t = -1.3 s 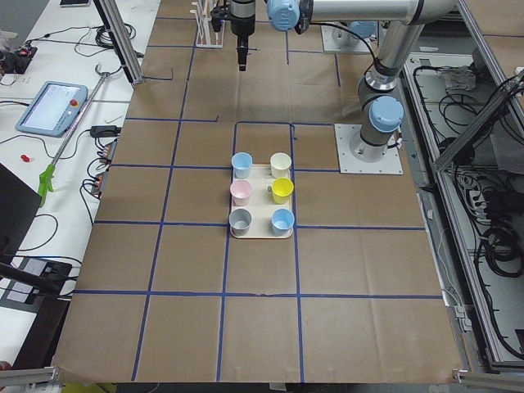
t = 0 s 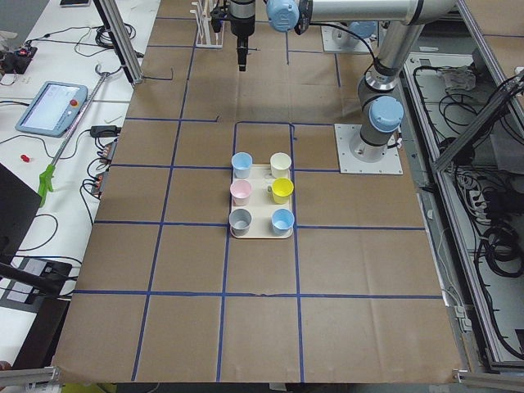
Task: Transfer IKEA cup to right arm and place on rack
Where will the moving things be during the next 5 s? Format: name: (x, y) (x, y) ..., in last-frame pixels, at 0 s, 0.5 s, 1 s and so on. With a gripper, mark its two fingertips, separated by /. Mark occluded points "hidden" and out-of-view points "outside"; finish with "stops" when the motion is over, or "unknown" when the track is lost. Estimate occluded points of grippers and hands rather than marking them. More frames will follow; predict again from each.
robot's left gripper: (243, 72)/(243, 55) (243, 71)/(244, 55) (244, 80)/(244, 63) (248, 105)/(247, 87) (251, 124)/(250, 104) (246, 142)/(246, 123) (246, 155)/(246, 136) (246, 163)/(246, 145) (246, 166)/(246, 148) (246, 160)/(246, 156) (239, 150)/(239, 149)
robot's right gripper: outside outside outside outside outside (234, 1)/(245, 0) (239, 6)/(249, 8) (239, 8)/(249, 10) (236, 5)/(247, 7) outside outside/(237, 1)

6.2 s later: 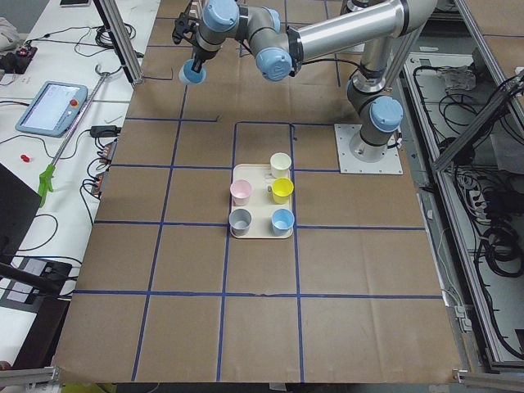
light blue cup: (192, 73) (198, 54) (204, 36) (215, 33) (222, 31) (223, 29) stops
robot's left gripper: (197, 65)/(197, 65) (195, 40)/(196, 39) (214, 32)/(215, 31) (231, 32)/(231, 32) (232, 29)/(233, 29) (234, 26)/(234, 25) stops
robot's right gripper: outside/(235, 1) outside/(237, 4) outside/(242, 13) (238, 2)/(251, 17) (241, 1)/(253, 16) (237, 2)/(248, 17) (230, 6)/(242, 21) (224, 6)/(235, 22) (220, 12)/(231, 26) (215, 15)/(228, 29) (215, 17)/(227, 31)

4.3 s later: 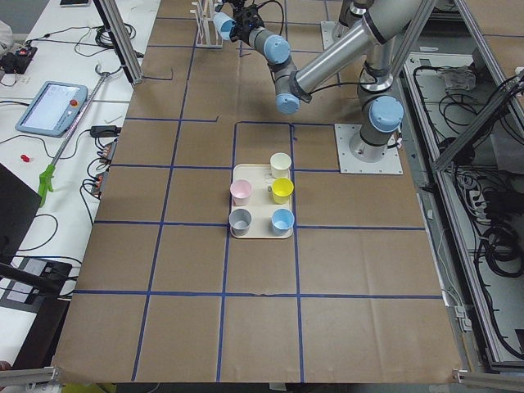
light blue cup: (224, 25) (224, 25) (224, 25) (224, 25) (225, 25) (225, 25) (225, 25) (222, 22) (219, 19) (212, 10) (209, 5)
robot's left gripper: (234, 23)/(235, 23) (234, 23)/(235, 23) (234, 23)/(235, 22) (234, 23)/(235, 22) (234, 23)/(235, 22) (232, 24)/(235, 22) (228, 27)/(237, 21) (223, 31)/(231, 24) (219, 37)/(227, 29) (200, 53)/(210, 38) (191, 76)/(197, 57)
robot's right gripper: (217, 13)/(229, 28) (215, 16)/(227, 30) (214, 17)/(226, 31) (214, 18)/(226, 31) (215, 21)/(224, 31) (215, 21)/(224, 31) (215, 21)/(224, 31) (214, 20)/(223, 30) (210, 14)/(219, 25) (204, 4)/(213, 15) outside

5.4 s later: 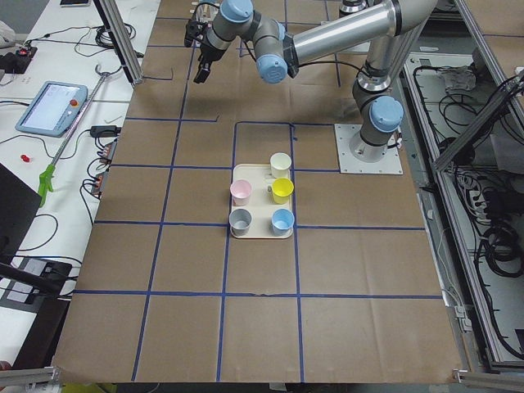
light blue cup: hidden hidden (193, 0) (193, 3) (193, 6) (193, 10) (194, 17) stops
robot's left gripper: (202, 82)/(205, 63) (226, 75)/(226, 58) (245, 70)/(244, 53) (261, 86)/(259, 69) (273, 116)/(271, 98) (278, 137)/(277, 117) (275, 151)/(275, 132) (278, 164)/(277, 145) (283, 166)/(282, 148) (282, 162)/(282, 154) (276, 156)/(276, 156)
robot's right gripper: outside outside outside outside (185, 3)/outside (187, 5)/outside (187, 3)/outside outside outside outside outside/(227, 7)

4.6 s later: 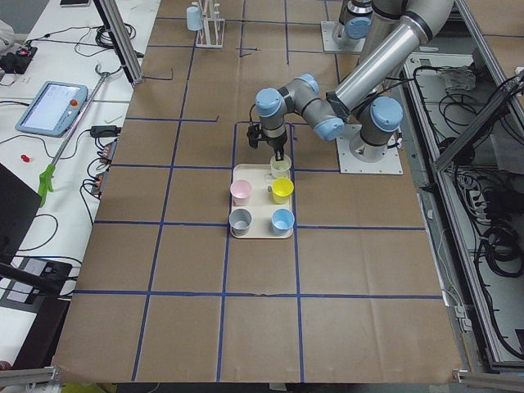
cream cup: (280, 165) (274, 159) (254, 138) (220, 101) (201, 71) (196, 48) (214, 39) (225, 32) (232, 28) stops
robot's left gripper: (282, 160)/(281, 157) (274, 154)/(274, 153) (255, 130)/(255, 129) (224, 98)/(224, 97) (201, 53)/(201, 52) (204, 32)/(205, 31) (226, 34)/(226, 34) (238, 31)/(238, 30) (241, 27)/(242, 27) stops
robot's right gripper: outside outside/(228, 10) outside/(232, 14) outside/(233, 15) outside/(232, 14) outside/(232, 14) outside/(231, 14) (220, 3)/(231, 20) (221, 5)/(233, 22) (220, 8)/(232, 24) (218, 9)/(230, 26)

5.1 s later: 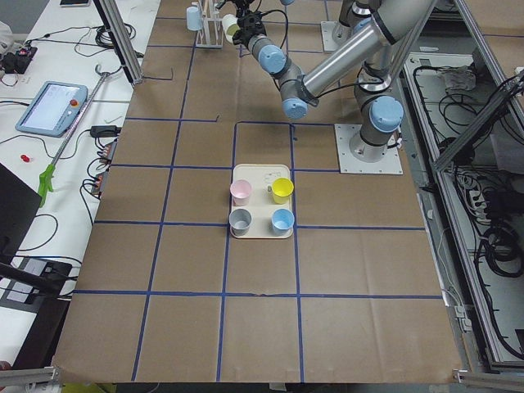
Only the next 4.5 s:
robot's left gripper: (241, 27)/(242, 27) (241, 27)/(242, 27) (241, 27)/(242, 27) (241, 27)/(242, 27) (241, 27)/(242, 27) (241, 27)/(241, 27) (240, 27)/(241, 27) (234, 30)/(247, 24) (228, 35)/(248, 24) (215, 50)/(234, 37)
robot's right gripper: (218, 10)/(230, 27) (217, 13)/(229, 30) (218, 15)/(230, 32) (218, 18)/(230, 34) (219, 19)/(231, 35) (219, 22)/(229, 35) (220, 24)/(228, 35) (220, 25)/(228, 35) (220, 25)/(227, 35) (215, 19)/(222, 29)

